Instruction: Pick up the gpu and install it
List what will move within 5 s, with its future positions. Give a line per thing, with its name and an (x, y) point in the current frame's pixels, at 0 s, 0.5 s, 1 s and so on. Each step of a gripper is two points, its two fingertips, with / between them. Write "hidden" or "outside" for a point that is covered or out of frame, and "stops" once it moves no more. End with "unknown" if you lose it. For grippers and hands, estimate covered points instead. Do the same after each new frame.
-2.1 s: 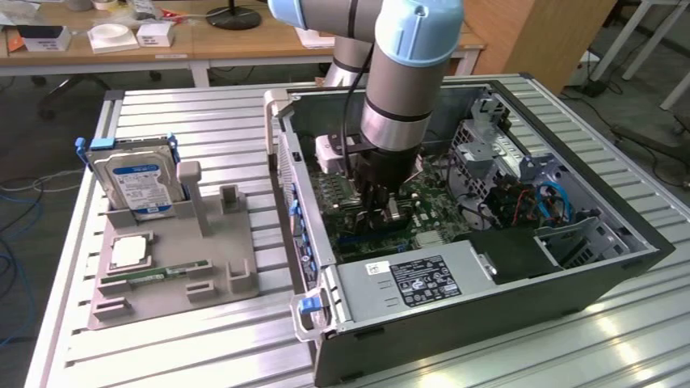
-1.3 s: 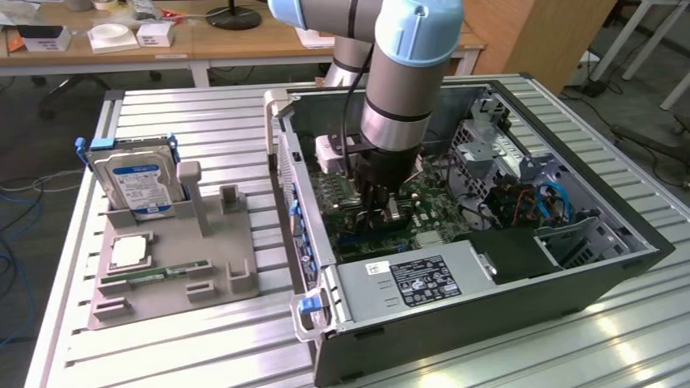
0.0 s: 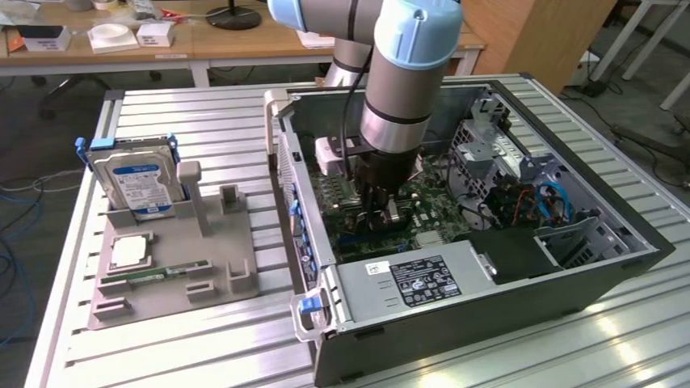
gripper: (366, 223)/(369, 232) (366, 223)/(369, 232) (365, 221)/(370, 233) (367, 216)/(372, 229) (369, 210)/(375, 222) (371, 204)/(377, 217) (372, 202)/(378, 214) (374, 206)/(376, 210) stops

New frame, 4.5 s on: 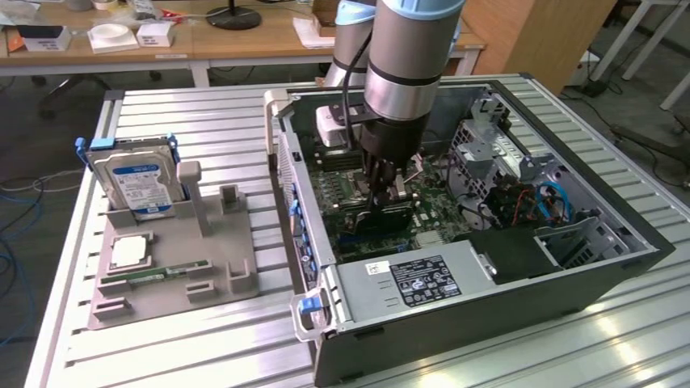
gripper: (375, 208)/(375, 208) (375, 208)/(375, 208) (375, 208)/(375, 208) (367, 209)/(367, 209) (357, 210)/(357, 210) (349, 210)/(349, 211) (346, 208)/(346, 209) (339, 205)/(339, 205) (330, 202)/(330, 202) (321, 198)/(321, 198) (320, 198)/(320, 198)

